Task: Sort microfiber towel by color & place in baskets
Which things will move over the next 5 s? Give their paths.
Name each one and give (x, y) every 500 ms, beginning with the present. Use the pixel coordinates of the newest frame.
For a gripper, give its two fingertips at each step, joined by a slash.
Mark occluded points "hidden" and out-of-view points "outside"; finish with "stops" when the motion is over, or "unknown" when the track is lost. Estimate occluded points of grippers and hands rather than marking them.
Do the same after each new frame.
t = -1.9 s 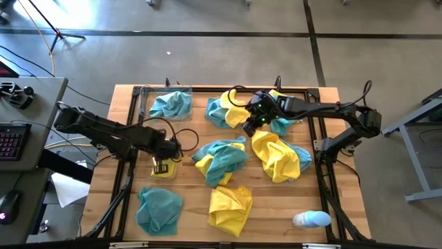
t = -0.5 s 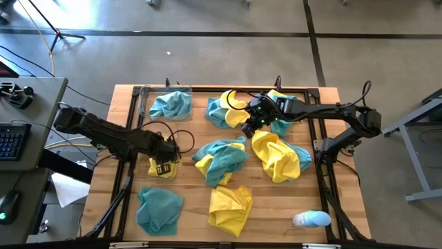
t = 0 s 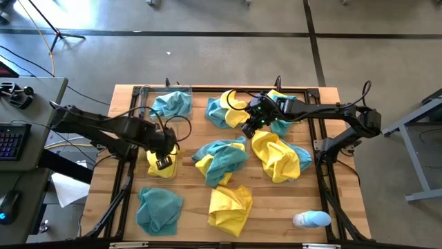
teal microfiber towel: (283, 116) (283, 116) (285, 117) (285, 118) (286, 118) (282, 118) (262, 117) (241, 116) (227, 114) (222, 111) (217, 108)
robot's left gripper: (168, 148)/(169, 152) (176, 135)/(178, 138) (190, 128)/(192, 132) (201, 123)/(202, 127) (201, 121)/(203, 124) (207, 117)/(208, 121) (217, 104)/(219, 108) (223, 95)/(224, 104) (227, 98)/(229, 110) (227, 104)/(229, 115) (221, 100)/(221, 100)
robot's right gripper: (242, 127)/(243, 127) (243, 119)/(246, 117) (262, 114)/(269, 112) (275, 118)/(282, 117) (278, 123)/(282, 122) (275, 116)/(275, 116) (268, 93)/(268, 93) (250, 98)/(250, 98) (229, 103)/(229, 103) (228, 101)/(228, 101) (233, 98)/(234, 97)

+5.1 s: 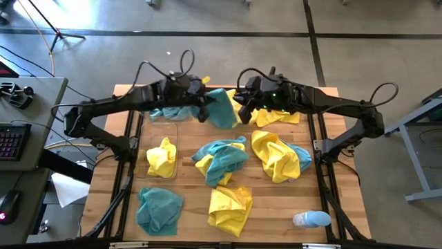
teal microfiber towel: (216, 108) (173, 83) (172, 92) (172, 101) (172, 103) stops
robot's left gripper: (215, 96)/(215, 97) (171, 74)/(171, 74) (164, 85)/(164, 85) (175, 96)/(175, 96) (167, 101)/(168, 101) (164, 96)/(170, 96) (162, 94)/(168, 94) (168, 107)/(172, 107) (168, 105)/(172, 105) (165, 95)/(168, 95) (186, 112)/(188, 113)
robot's right gripper: (234, 99)/(236, 97) (238, 104)/(242, 101) (233, 111)/(237, 108) (234, 118)/(237, 114) (235, 120)/(239, 117) (235, 120)/(239, 117) (235, 120)/(239, 117) (234, 122)/(238, 119) (246, 133)/(251, 130) (256, 144)/(257, 143) (261, 143)/(261, 143)

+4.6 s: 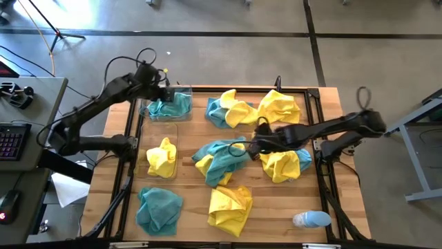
yellow microfiber towel: (230, 207) (230, 207) (230, 207) (230, 207) (230, 207) (230, 200) (231, 191) (223, 169) (201, 145) (175, 147) (156, 146)
robot's left gripper: (166, 96)/(170, 97) (192, 117)/(194, 119) (216, 156)/(218, 160) (221, 186)/(221, 191) (222, 200)/(221, 205) (218, 203)/(218, 203) (224, 187)/(224, 187) (219, 158)/(219, 158) (185, 130)/(185, 130) (152, 133)/(152, 133) (138, 130)/(138, 130)
robot's right gripper: (257, 143)/(258, 143) (262, 143)/(262, 143) (262, 146)/(262, 146) (265, 149)/(265, 149) (266, 149)/(266, 149) (266, 149)/(266, 149) (267, 150)/(267, 150) (268, 150)/(268, 150) (268, 150)/(268, 150) (268, 144)/(268, 144) (265, 141)/(265, 141)

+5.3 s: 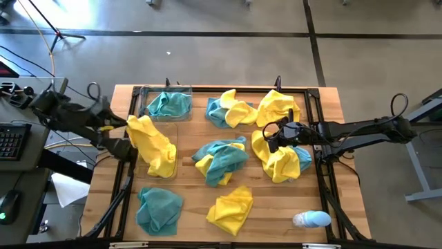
yellow microfiber towel: (150, 142) (161, 149) (160, 152) (160, 155) stops
teal microfiber towel: (224, 162) (224, 162) (224, 162) (224, 162) (224, 162) (224, 162) (224, 162) (224, 162) (224, 162) (224, 162) (235, 150)
robot's left gripper: (129, 123)/(129, 123) (151, 141)/(151, 141) (158, 149)/(158, 149) (160, 159)/(160, 159) (161, 158)/(162, 160) (158, 154)/(160, 158) (164, 147)/(166, 151) (175, 146)/(176, 150) (175, 145)/(177, 149) (185, 145)/(186, 149) (199, 139)/(200, 144)
robot's right gripper: (265, 139)/(265, 139) (265, 137)/(265, 137) (265, 137)/(265, 137) (265, 138)/(265, 138) (265, 138)/(265, 138) (265, 138)/(265, 138) (253, 136)/(253, 136) (237, 144)/(237, 144) (230, 164)/(230, 159) (233, 161)/(233, 160) (247, 139)/(247, 139)

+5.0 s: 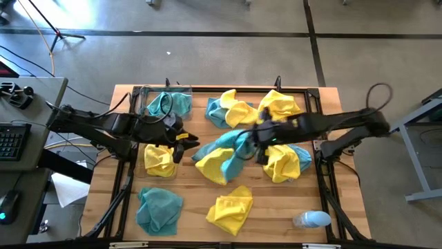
teal microfiber towel: (235, 150) (251, 148) (247, 156) (244, 155) (223, 132) (178, 95) (168, 99) (170, 102) stops
robot's left gripper: (199, 139)/(200, 144) (232, 138)/(232, 144) (251, 140)/(253, 151) (249, 144)/(251, 154) (233, 129)/(233, 130) (182, 83)/(182, 83) (173, 89)/(173, 89) (169, 105)/(170, 105) (168, 106)/(172, 106) (160, 95)/(166, 95) (158, 108)/(164, 109)
robot's right gripper: (247, 139)/(247, 139) (252, 145)/(252, 145) (248, 149)/(248, 149) (253, 144)/(253, 144) (257, 138)/(257, 138) (254, 138)/(255, 138) (253, 128)/(253, 128) (255, 121)/(255, 121) stops

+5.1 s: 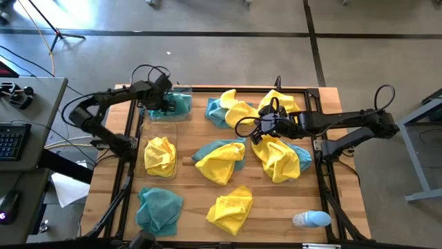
yellow microfiber towel: (276, 156) (276, 156) (276, 156) (276, 156) (276, 156) (275, 157) (264, 153) (253, 148) (245, 139) (242, 136) (240, 136)
robot's left gripper: (158, 109)/(163, 110) (157, 97)/(163, 97) (168, 98)/(173, 99) (194, 113)/(198, 115) (214, 128)/(219, 131) (219, 136)/(223, 140) (222, 129)/(225, 135) (241, 129)/(242, 136) (243, 124)/(244, 131) (241, 126)/(242, 132) (233, 127)/(233, 127)
robot's right gripper: (255, 122)/(255, 122) (258, 124)/(258, 124) (270, 137)/(271, 136) (278, 146)/(284, 142) (282, 154)/(286, 150) (283, 155)/(283, 155) (271, 143)/(271, 143) (256, 137)/(256, 137) (247, 128)/(247, 128) (246, 125)/(246, 125) (249, 130)/(250, 126)

